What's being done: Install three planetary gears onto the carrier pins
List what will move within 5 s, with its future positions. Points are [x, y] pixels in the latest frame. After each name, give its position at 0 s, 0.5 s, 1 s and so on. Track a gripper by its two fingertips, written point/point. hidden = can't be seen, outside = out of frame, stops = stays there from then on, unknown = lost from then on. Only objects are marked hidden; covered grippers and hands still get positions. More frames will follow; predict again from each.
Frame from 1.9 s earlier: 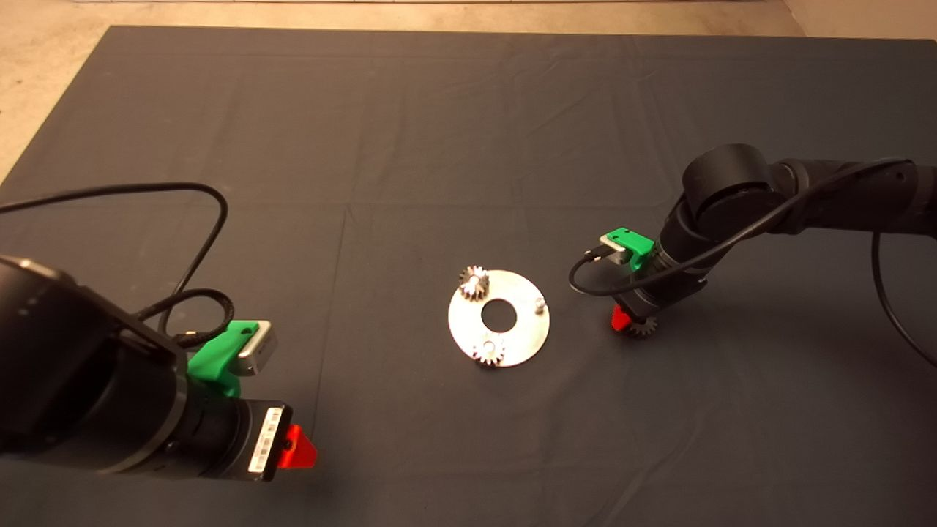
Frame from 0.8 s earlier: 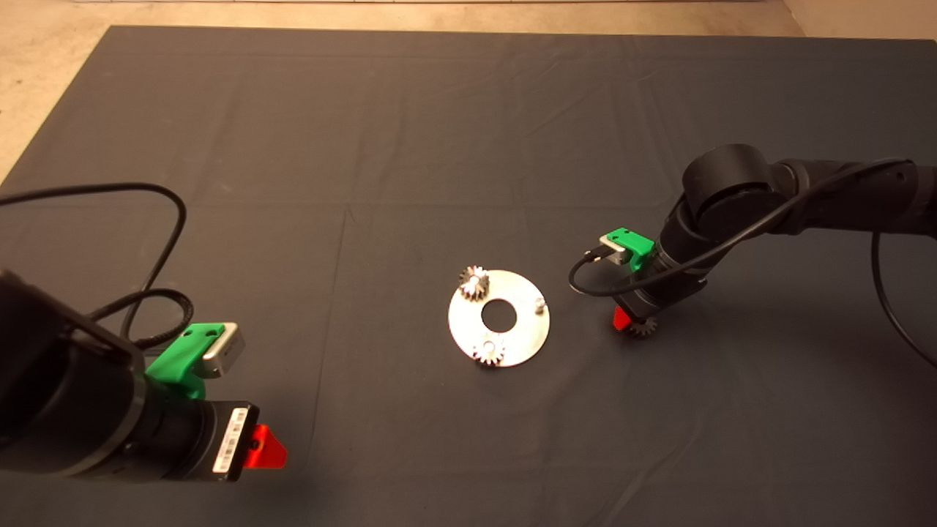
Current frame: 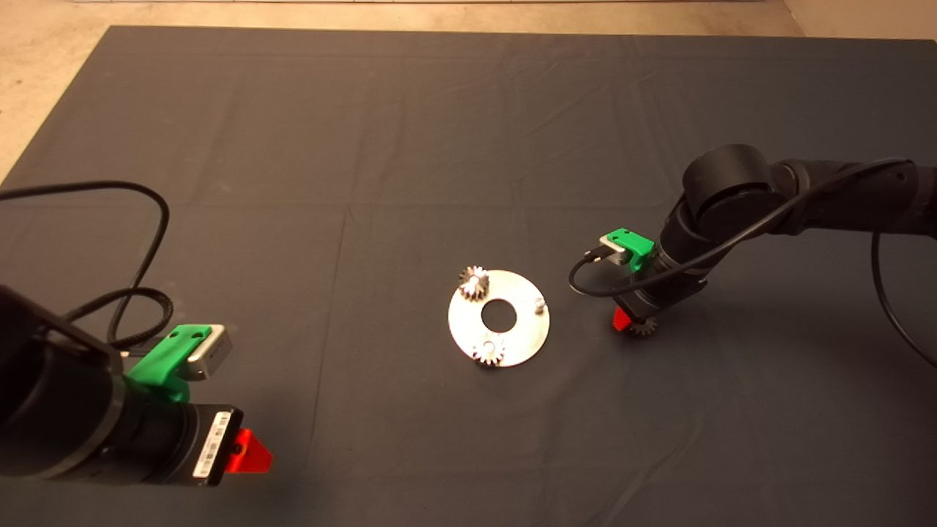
robot's left gripper: [173, 469]/[258, 466] [165, 469]/[249, 468] [162, 470]/[247, 469] [160, 472]/[245, 471] [149, 476]/[236, 473] [144, 480]/[231, 476] [143, 481]/[230, 478] [143, 481]/[230, 478] [143, 482]/[230, 478] [137, 484]/[225, 480] [126, 489]/[215, 485]
robot's right gripper: [621, 325]/[646, 312] [623, 325]/[648, 312] [628, 331]/[650, 319] [633, 339]/[655, 326] [636, 349]/[657, 336] [636, 348]/[657, 335] [634, 347]/[655, 334] [632, 340]/[652, 325] [632, 338]/[650, 325] [632, 334]/[650, 321] [617, 281]/[635, 268]

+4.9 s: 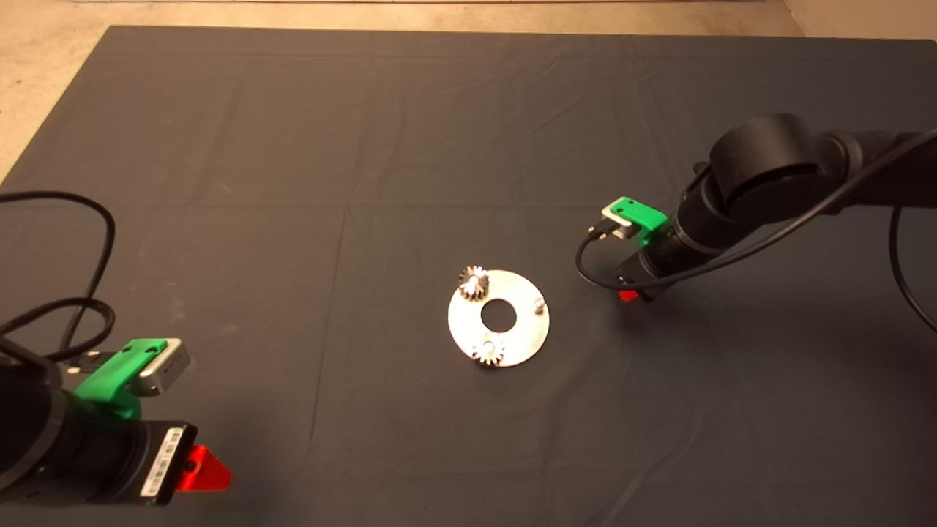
small silver planetary gear: hidden hidden [545, 273] [535, 282] [534, 288] [532, 291] [532, 295] stops
robot's left gripper: [127, 488]/[216, 484] [123, 494]/[212, 491] [120, 497]/[209, 494] [116, 498]/[206, 496] [113, 499]/[202, 498] [106, 502]/[195, 500] [82, 510]/[174, 507] [78, 512]/[170, 509] [67, 516]/[160, 513] [61, 518]/[155, 516] [44, 525]/[138, 523]
robot's right gripper: [628, 294]/[645, 282] [577, 275]/[595, 262] [542, 282]/[561, 269] [537, 291]/[556, 279] [531, 295]/[550, 282] [531, 298]/[549, 285] [531, 303]/[548, 289] [535, 301]/[550, 285] stops

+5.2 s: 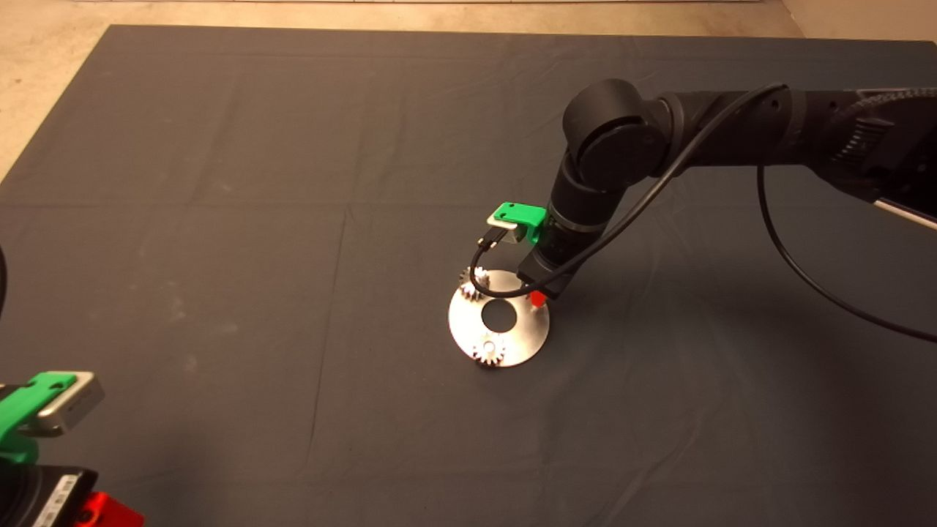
robot's right gripper: [537, 299]/[550, 282] [536, 304]/[550, 287] [537, 304]/[550, 287] [537, 307]/[550, 291] [538, 307]/[551, 291] [542, 308]/[555, 291] [543, 309]/[556, 293] [541, 318]/[553, 301] [539, 325]/[550, 306] [538, 310]/[549, 292] [538, 306]/[549, 288]

